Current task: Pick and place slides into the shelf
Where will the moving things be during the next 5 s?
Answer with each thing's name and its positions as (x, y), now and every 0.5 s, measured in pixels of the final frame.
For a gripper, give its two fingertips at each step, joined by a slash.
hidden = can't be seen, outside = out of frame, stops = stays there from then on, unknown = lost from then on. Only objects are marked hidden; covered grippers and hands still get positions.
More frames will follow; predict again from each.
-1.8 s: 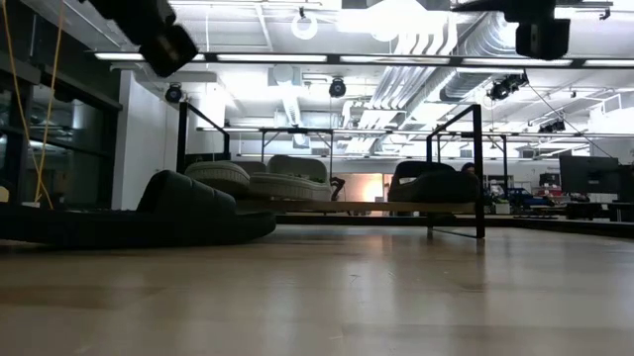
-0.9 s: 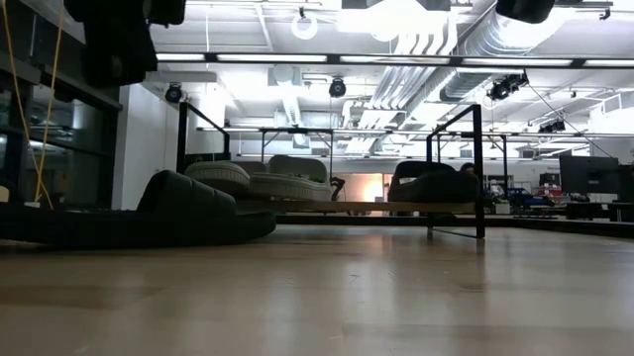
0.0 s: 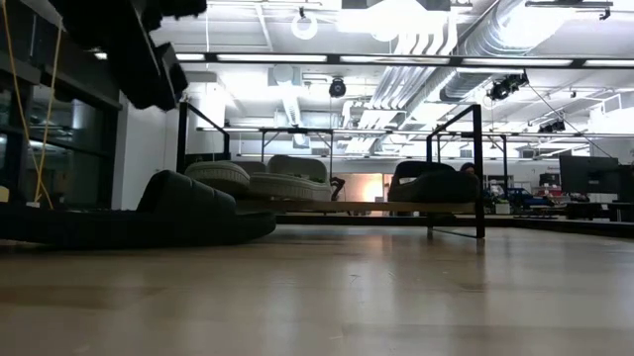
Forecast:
black slide sandal: (129, 216) (129, 216) (129, 216) (129, 216) (129, 216) (129, 216) (130, 215) (133, 214) (134, 214) (127, 190) (138, 133)
robot's left gripper: (177, 112)/(163, 89) (129, 89)/(127, 88) (155, 91)/(153, 91) (173, 124)/(143, 134) (184, 144)/(153, 157) (183, 160)/(155, 173) (184, 182)/(155, 197) (191, 188)/(172, 199) (185, 191)/(181, 193) (180, 167)/(179, 167) (190, 120)/(189, 121)

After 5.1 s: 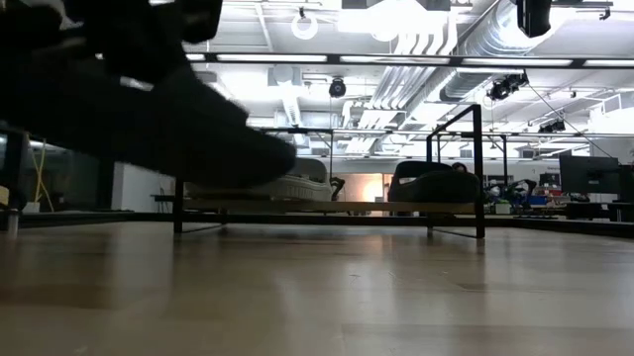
black slide sandal: (141, 121) (152, 88) (168, 71) (225, 20) (258, 13) (271, 6) (281, 7) (277, 8) (266, 2) (262, 1) (259, 0)
robot's left gripper: (198, 101)/(198, 101) (215, 65)/(215, 65) (225, 51)/(224, 51) outside outside outside outside outside outside outside outside
robot's right gripper: outside outside outside outside outside outside outside outside/(350, 2) outside/(352, 13) outside/(351, 18) outside/(349, 10)

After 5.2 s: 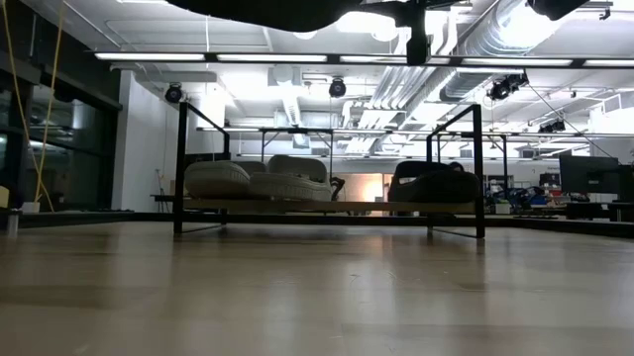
black slide sandal: (258, 0) (255, 0) (252, 0) (252, 0) (256, 0) hidden hidden hidden hidden hidden (315, 0)
robot's right gripper: outside/(348, 5) outside/(346, 2) outside outside outside outside outside outside outside outside outside

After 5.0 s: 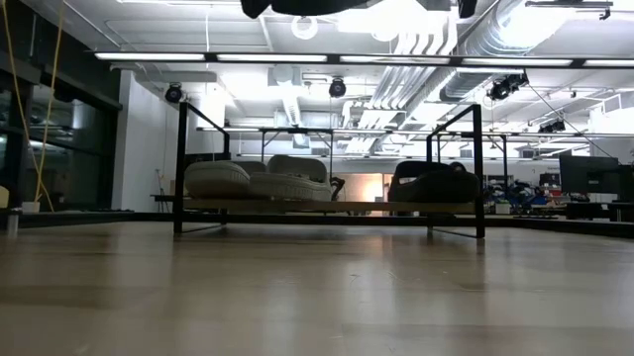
black slide sandal: (315, 0) (316, 0) (317, 0) (322, 0) (322, 0) (323, 0) (325, 1) (326, 2) (339, 0) hidden hidden
robot's left gripper: outside outside (313, 3)/outside outside outside outside outside outside outside outside outside

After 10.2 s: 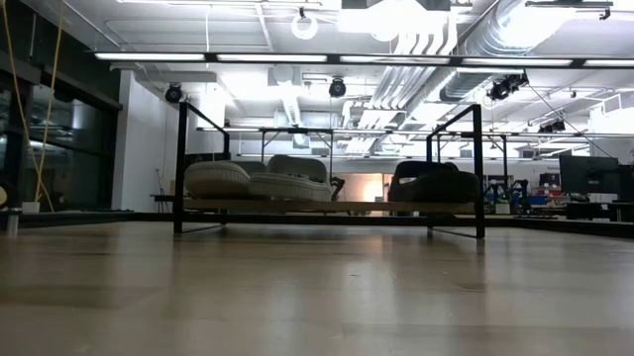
black slide sandal: hidden hidden (411, 16) (393, 60) (369, 107) (367, 139) (362, 149) (360, 160) (356, 167) (358, 172) (358, 173)
robot's right gripper: outside outside outside (405, 45)/(407, 51) (379, 100)/(382, 106) (377, 133)/(379, 139) (368, 142)/(370, 147) (365, 153)/(367, 158) (360, 160)/(362, 165) (360, 163)/(363, 168) (359, 160)/(365, 173)

